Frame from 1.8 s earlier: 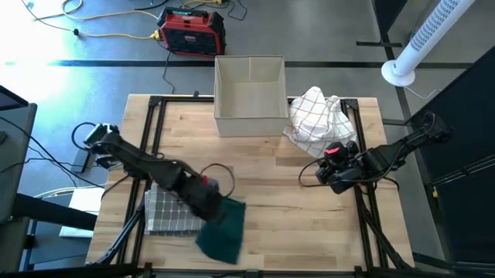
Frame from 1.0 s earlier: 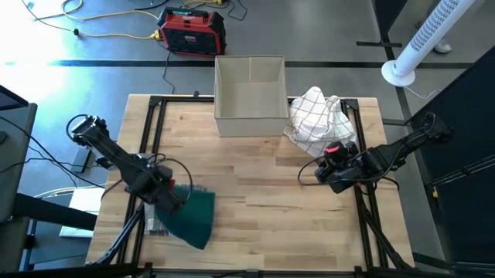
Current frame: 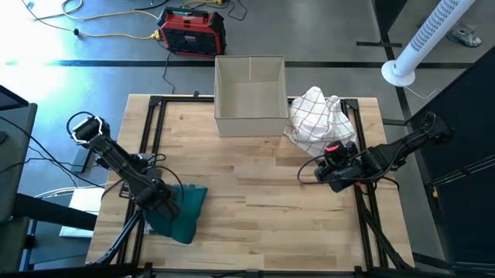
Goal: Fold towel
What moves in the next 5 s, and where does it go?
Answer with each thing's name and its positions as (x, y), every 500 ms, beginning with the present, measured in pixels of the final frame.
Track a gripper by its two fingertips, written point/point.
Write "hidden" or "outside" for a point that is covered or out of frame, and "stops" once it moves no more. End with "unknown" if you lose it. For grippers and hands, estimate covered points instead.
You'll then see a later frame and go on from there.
left gripper: (170, 218)/(173, 215) (168, 220)/(178, 214) (172, 228)/(183, 221) (173, 222)/(179, 218) (174, 225)/(180, 221) (185, 229)/(191, 225) (176, 225)/(185, 219) (167, 221)/(179, 213) (180, 207)/(194, 197) (203, 202)/(214, 189) (212, 202)/(225, 189)
right gripper: (319, 170)/(326, 181) (318, 169)/(325, 181) (311, 165)/(316, 181) (309, 164)/(314, 179) (309, 164)/(314, 179) (309, 164)/(314, 179) (309, 164)/(314, 179) (309, 164)/(314, 179) (319, 150)/(322, 165) (326, 142)/(328, 157) (319, 140)/(322, 155)

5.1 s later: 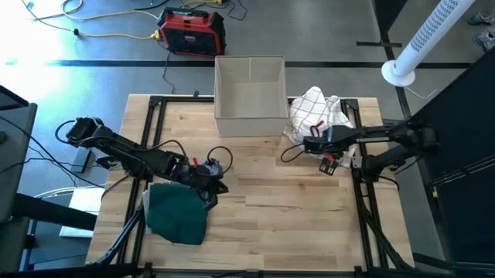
white checked towel: (319, 125) (319, 125) (317, 150) (314, 174) (282, 172) (271, 172) (277, 177) stops
left gripper: (213, 202)/(227, 189) (213, 201)/(227, 188) (220, 190)/(231, 178) (227, 178)/(234, 168) (230, 174)/(236, 164) (230, 174)/(237, 164) (237, 173)/(243, 163) (247, 173)/(252, 160) (256, 171)/(259, 157) (256, 164)/(259, 153) (256, 162)/(258, 154)
right gripper: (317, 140)/(320, 154) (312, 144)/(314, 150) (307, 151)/(308, 156) (301, 158)/(302, 162) (302, 120)/(303, 124) (311, 127)/(312, 132) (315, 153)/(317, 160) (314, 159)/(317, 170) (313, 163)/(316, 178) (313, 163)/(316, 178) (313, 164)/(316, 174)

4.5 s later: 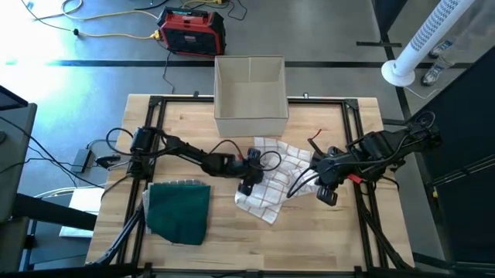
white checked towel: (277, 178) (277, 178) (277, 178) (275, 177) (268, 164) (269, 130) (283, 118) (281, 151) (277, 178) (276, 174) (276, 173)
left gripper: (256, 164)/(259, 153) (256, 162)/(258, 154) (255, 160)/(257, 155) (249, 152)/(250, 149) (222, 124)/(222, 121) (183, 82)/(181, 78) (173, 81)/(172, 77) (198, 143)/(199, 139) (219, 190)/(223, 185) (221, 169)/(227, 157) (222, 164)/(228, 153)
right gripper: (313, 163)/(316, 178) (313, 164)/(316, 174) (313, 164)/(315, 170) (315, 159)/(316, 163) (326, 131)/(327, 135) (356, 87)/(356, 91) (371, 84)/(371, 88) (341, 143)/(342, 147) (314, 189)/(316, 195) (312, 173)/(315, 186) (316, 173)/(321, 186)

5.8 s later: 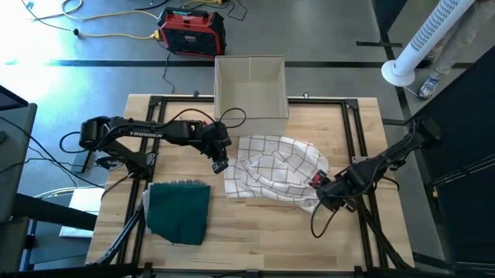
white checked towel: (276, 173) (276, 173) (277, 171) (282, 164) (275, 152) (278, 183) (302, 219) (282, 197) (289, 187) (285, 187) (285, 195)
left gripper: (225, 165)/(230, 156) (227, 163)/(228, 160) (230, 162)/(231, 159) (212, 144)/(212, 141) (191, 134)/(191, 130) (169, 157)/(169, 152) (162, 173)/(163, 168) (192, 123)/(191, 118) (218, 126)/(217, 122) (225, 118)/(225, 115) (222, 154)/(224, 151)
right gripper: (315, 190)/(323, 200) (313, 197)/(317, 202) (316, 194)/(318, 197) (329, 164)/(330, 168) (336, 141)/(336, 144) (393, 179)/(393, 185) (444, 207)/(444, 213) (379, 129)/(377, 134) (356, 128)/(355, 132) (340, 139)/(340, 143) (341, 174)/(342, 178)

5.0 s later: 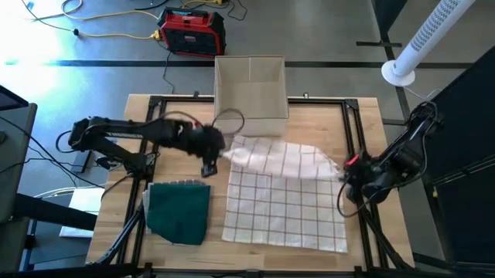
white checked towel: (285, 195) (285, 199) (285, 202) (284, 204) (283, 206) (282, 206) (281, 206) (277, 205) (270, 204) stops
left gripper: (222, 154)/(224, 151) (223, 178)/(225, 175) (225, 202)/(227, 199) (221, 219)/(224, 216) (217, 225)/(223, 221) (222, 209)/(231, 202) (231, 196)/(237, 190) (228, 194)/(232, 190) (221, 193)/(225, 189) stops
right gripper: (341, 174)/(342, 178) (340, 191)/(341, 195) (339, 208)/(340, 212) (337, 235)/(339, 238) (335, 242)/(341, 248) (332, 223)/(340, 232) (326, 201)/(332, 209) (322, 195)/(325, 200) (318, 191)/(321, 195) (317, 187)/(320, 192) (309, 194)/(312, 199)

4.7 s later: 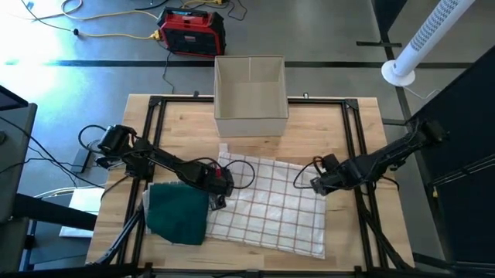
left gripper: (220, 193)/(225, 188) (219, 194)/(224, 189) (220, 184)/(225, 179) (221, 175)/(227, 169) (224, 170)/(229, 166) (227, 169)/(231, 168) (229, 166)/(232, 165) (226, 164)/(230, 162) stops
right gripper: (314, 186)/(317, 192) (306, 199)/(309, 205) (311, 182)/(314, 188) (316, 164)/(319, 172) (316, 158)/(319, 164) (313, 159)/(316, 163) (313, 160)/(316, 164) (313, 160)/(316, 164) (313, 158)/(315, 162) (312, 156)/(315, 160) (312, 153)/(314, 159)

